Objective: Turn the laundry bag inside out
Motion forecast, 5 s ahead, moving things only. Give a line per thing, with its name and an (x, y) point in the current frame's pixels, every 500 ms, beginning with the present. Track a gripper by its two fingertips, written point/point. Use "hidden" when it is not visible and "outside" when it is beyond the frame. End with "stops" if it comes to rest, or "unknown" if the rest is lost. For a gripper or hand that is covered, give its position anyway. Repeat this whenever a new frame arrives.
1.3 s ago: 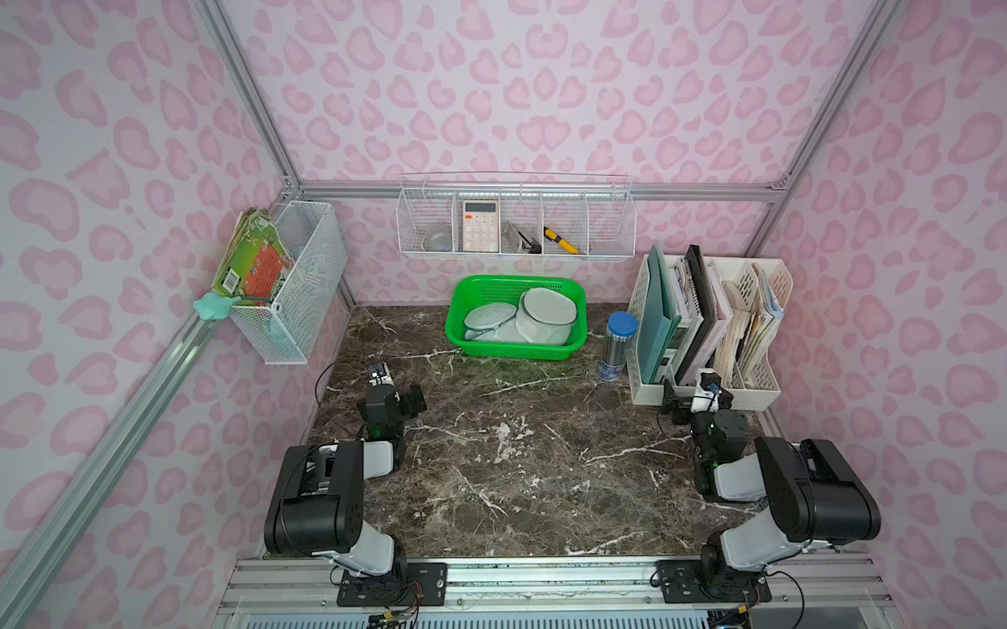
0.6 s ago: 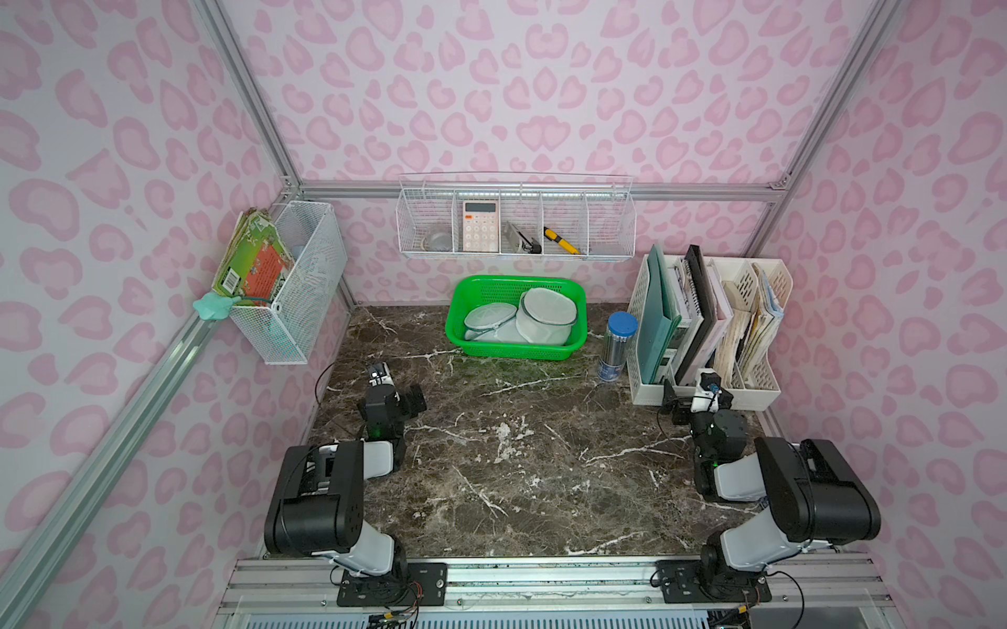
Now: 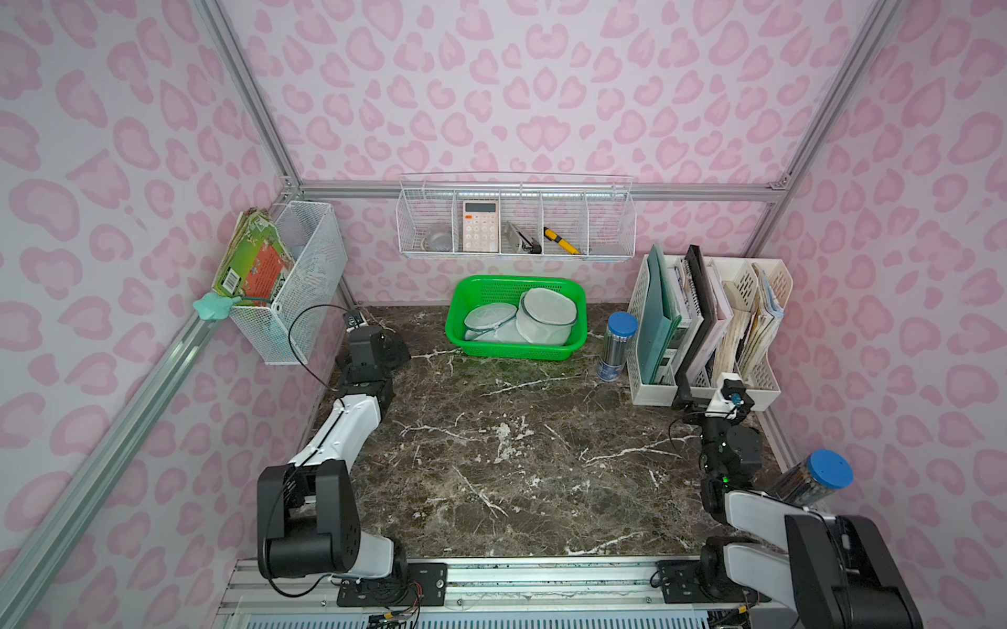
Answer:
white mesh laundry bag: (546, 316) (546, 316) (546, 316) (546, 316) (546, 316) (543, 307) (540, 305) (533, 337) (526, 368) (520, 394) (515, 398)
robot's left gripper: (356, 354)/(394, 339) (387, 349)/(416, 331) (456, 331)/(479, 320) (508, 320)/(525, 311) (524, 311)/(534, 303) (530, 296)/(531, 296) (525, 294)/(525, 294) (513, 358)/(514, 357) (508, 382)/(508, 381) (499, 383)/(500, 382) (494, 388)/(495, 387)
robot's right gripper: (684, 374)/(728, 379) (713, 349)/(750, 365) (665, 337)/(704, 346) (660, 340)/(701, 348) (673, 349)/(716, 358) (678, 349)/(721, 359) (669, 329)/(712, 337) (620, 327)/(659, 327) (585, 366)/(617, 364) (583, 381)/(616, 376) (570, 394)/(579, 396)

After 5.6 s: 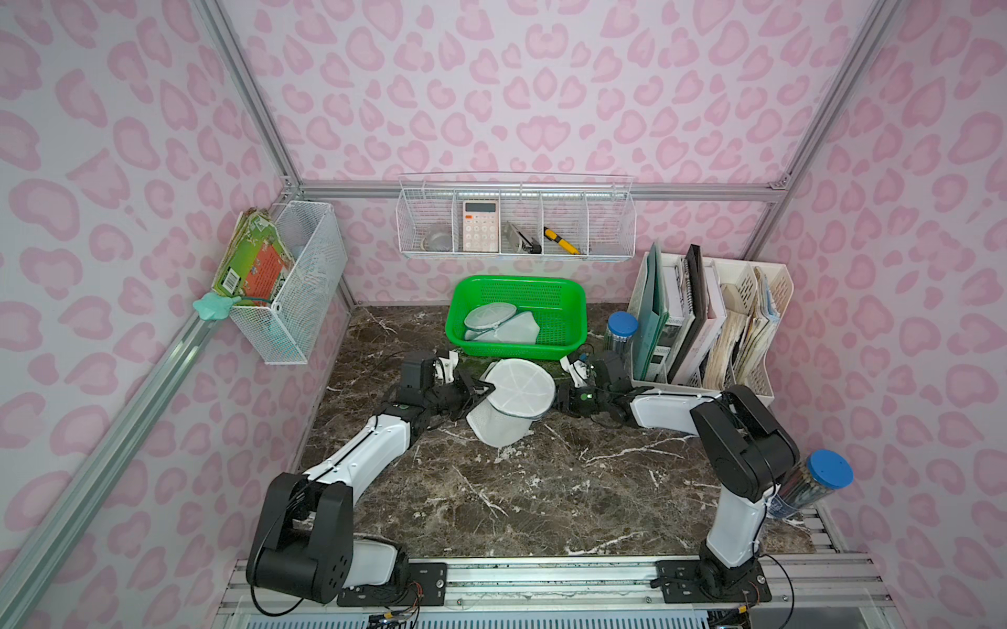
white mesh laundry bag: (511, 401) (516, 403) (521, 404) (525, 407) (536, 400) (538, 399) (538, 399) (553, 390) (547, 390) (531, 396) (528, 395)
robot's left gripper: (494, 389)/(494, 388) (489, 394)/(495, 384) (449, 378)/(465, 361) (473, 392)/(486, 378) (518, 385)/(532, 375) (553, 373)/(567, 365) (573, 366)/(585, 362) (579, 360)/(580, 360) (550, 378)/(551, 377) (533, 373)/(533, 372) (531, 380)/(531, 379)
robot's right gripper: (540, 400)/(547, 403) (550, 389)/(550, 389) (538, 371)/(538, 371) (538, 379)/(544, 380) (566, 374)/(584, 377) (599, 384)/(631, 389) (613, 392)/(647, 398) (615, 389)/(649, 396) (595, 379)/(623, 381) (575, 393)/(582, 394) (561, 392)/(563, 393)

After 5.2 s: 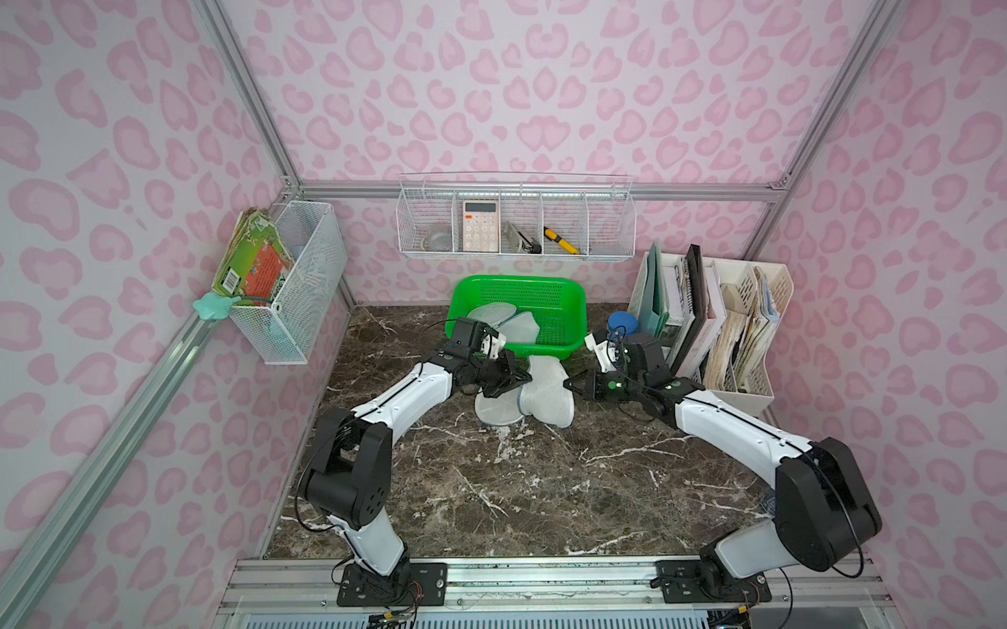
robot's left gripper: (531, 379)/(532, 379) (534, 383)/(535, 383) (531, 388)/(532, 388) (524, 384)/(525, 383) (517, 384)/(526, 375) (521, 376)/(522, 375) (540, 382)/(541, 381) (533, 383)/(534, 383) (524, 395)/(536, 382) (493, 392)/(505, 378) (502, 400)/(510, 390)
robot's right gripper: (565, 383)/(565, 384) (545, 391)/(545, 391) (527, 397)/(528, 397) (535, 396)/(535, 396) (538, 400)/(538, 400) (530, 402)/(531, 402) (519, 399)/(521, 400) (538, 392)/(545, 397) (544, 391)/(557, 395) (517, 380)/(539, 378) (531, 390)/(542, 387)

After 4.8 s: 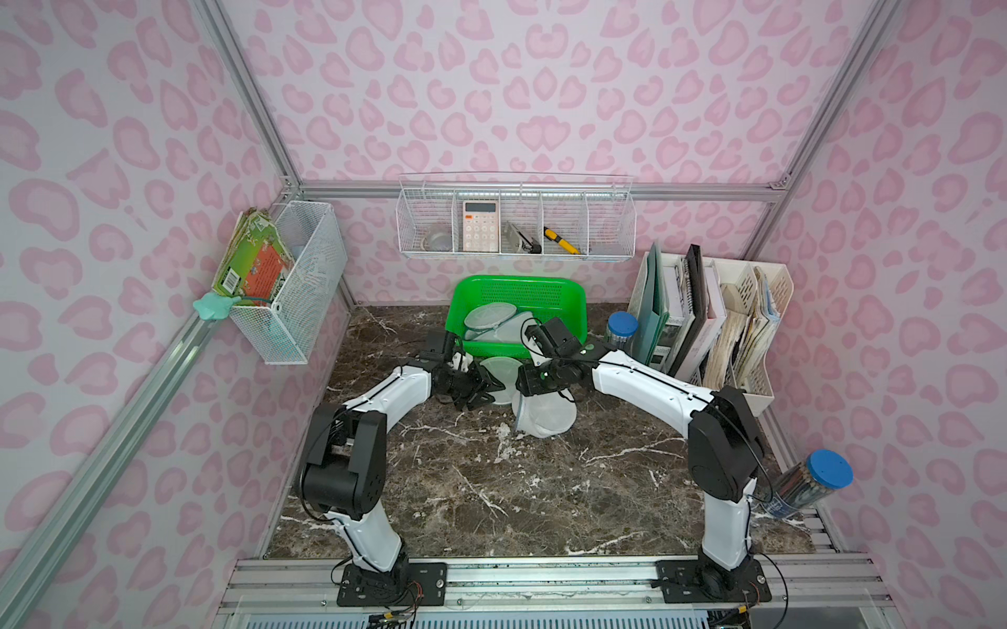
white mesh laundry bag: (529, 399) (535, 399) (542, 399) (542, 398) (534, 395) (526, 392) (519, 389) (511, 385) (509, 381) (506, 377) (504, 373)
robot's left gripper: (495, 398)/(504, 387) (514, 402)/(521, 394) (524, 401)/(531, 392) (533, 396)/(533, 396) (523, 394)/(524, 394) (512, 393)/(513, 393) (510, 380)/(511, 380) (512, 379)/(512, 378) (511, 378)/(512, 377) (492, 362)/(492, 361) (488, 363)/(489, 362)
robot's right gripper: (517, 385)/(535, 382) (545, 392)/(546, 392) (547, 392)/(547, 392) (548, 388)/(548, 388) (575, 374)/(575, 374) (567, 391)/(568, 391) (539, 381)/(559, 381) (537, 397)/(553, 399) (544, 396)/(544, 396) (544, 397)/(545, 397) (541, 387)/(551, 387)

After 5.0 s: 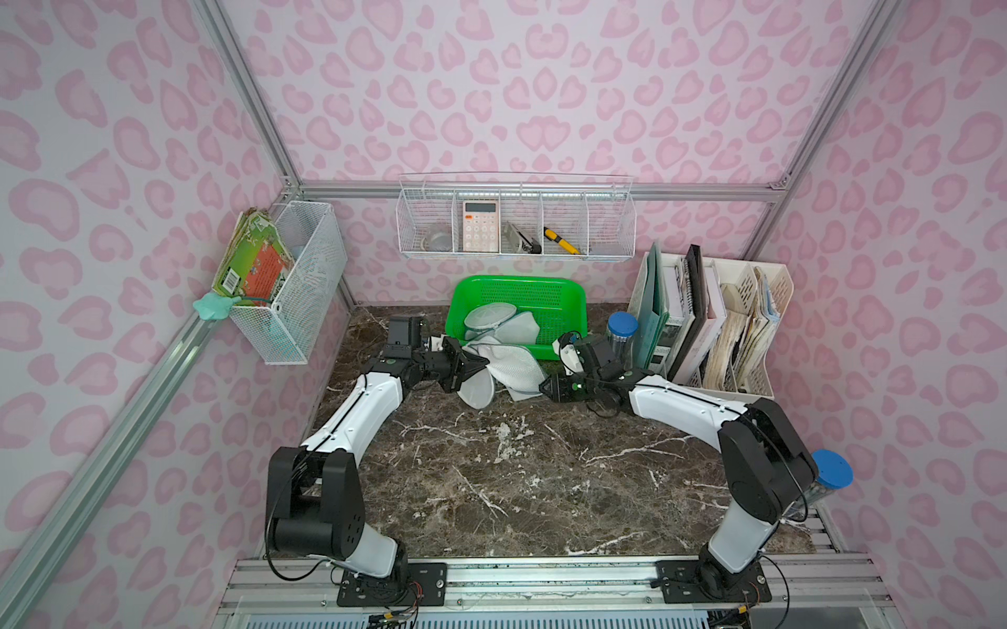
white mesh laundry bag: (504, 373) (507, 398) (508, 412) (511, 414) (522, 409) (521, 405) (526, 388) (533, 365) (516, 375) (538, 362) (528, 367)
robot's left gripper: (488, 363)/(489, 362) (500, 396)/(501, 395) (504, 399)/(505, 398) (510, 402)/(510, 401) (522, 399)/(523, 399) (495, 397)/(496, 396) (502, 380)/(503, 380) (516, 345)/(517, 344) (498, 367)/(499, 366) (529, 341)/(529, 340) (512, 353)/(512, 352)
robot's right gripper: (541, 387)/(551, 387) (527, 369)/(545, 362) (512, 384)/(524, 377) (523, 382)/(523, 382) (533, 375)/(533, 375) (545, 385)/(546, 385) (560, 359)/(584, 358) (580, 351)/(614, 350) (556, 365)/(589, 360) (580, 345)/(615, 343) (564, 356)/(598, 349)

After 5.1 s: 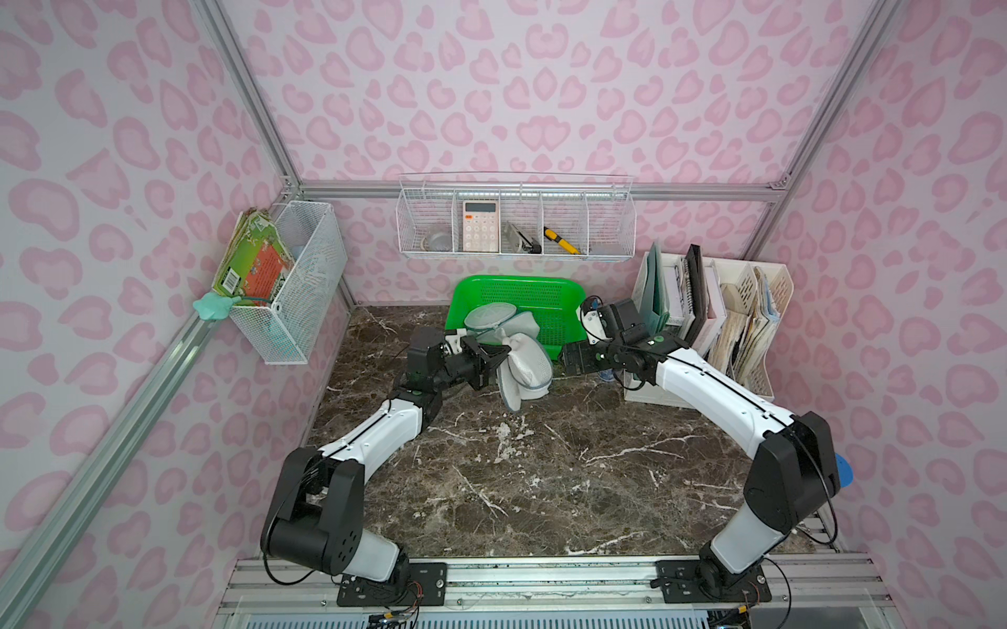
white mesh laundry bag: (526, 368) (522, 357) (520, 364) (511, 408) (494, 444) (489, 451) (492, 449) (495, 437) stops
robot's left gripper: (511, 350)/(511, 349) (505, 325)/(505, 324) (508, 339)/(509, 338) (500, 387)/(500, 386) (502, 437)/(503, 436) (501, 440)/(502, 439) (496, 436)/(497, 435) (494, 422)/(495, 421) (496, 369)/(496, 368) (516, 414)/(517, 414) (472, 426)/(488, 407)
robot's right gripper: (560, 358)/(594, 351) (558, 360)/(592, 354) (560, 361)/(593, 354) (547, 353)/(572, 348) (533, 367)/(556, 359) (484, 409)/(499, 400) (510, 406)/(513, 405) (524, 395)/(528, 393) (545, 370)/(554, 367) (547, 376)/(559, 372) (515, 415)/(525, 409)

